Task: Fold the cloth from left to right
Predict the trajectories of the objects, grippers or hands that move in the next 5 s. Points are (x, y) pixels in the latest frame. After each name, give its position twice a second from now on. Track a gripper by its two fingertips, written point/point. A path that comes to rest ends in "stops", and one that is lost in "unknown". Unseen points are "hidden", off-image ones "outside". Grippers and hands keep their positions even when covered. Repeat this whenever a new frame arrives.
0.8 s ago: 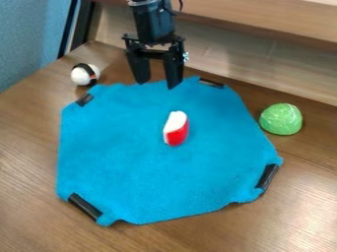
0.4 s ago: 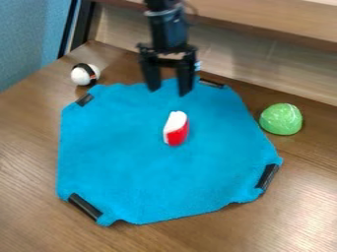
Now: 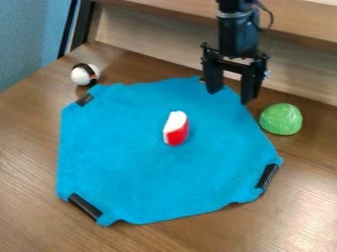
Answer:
blue cloth: (161, 150) (161, 150) (161, 150) (161, 150) (161, 150) (159, 149) (153, 144) (145, 139) (138, 136) (134, 134) (131, 133)
black robot gripper: (214, 93)/(244, 104) (247, 116)/(281, 131) (261, 144)/(299, 163) (261, 164)/(299, 185) (258, 173)/(284, 189) (260, 173)/(268, 177) (255, 157)/(262, 160) (240, 130)/(247, 132) (217, 99)/(223, 100) (189, 82)/(195, 82) (158, 77)/(165, 77)

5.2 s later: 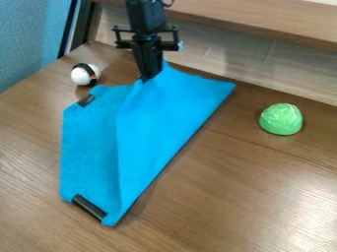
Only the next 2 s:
black robot gripper: (146, 79)/(152, 78) (127, 87)/(133, 86) (119, 93)/(126, 93) (118, 103)/(124, 103) (118, 116)/(125, 116)

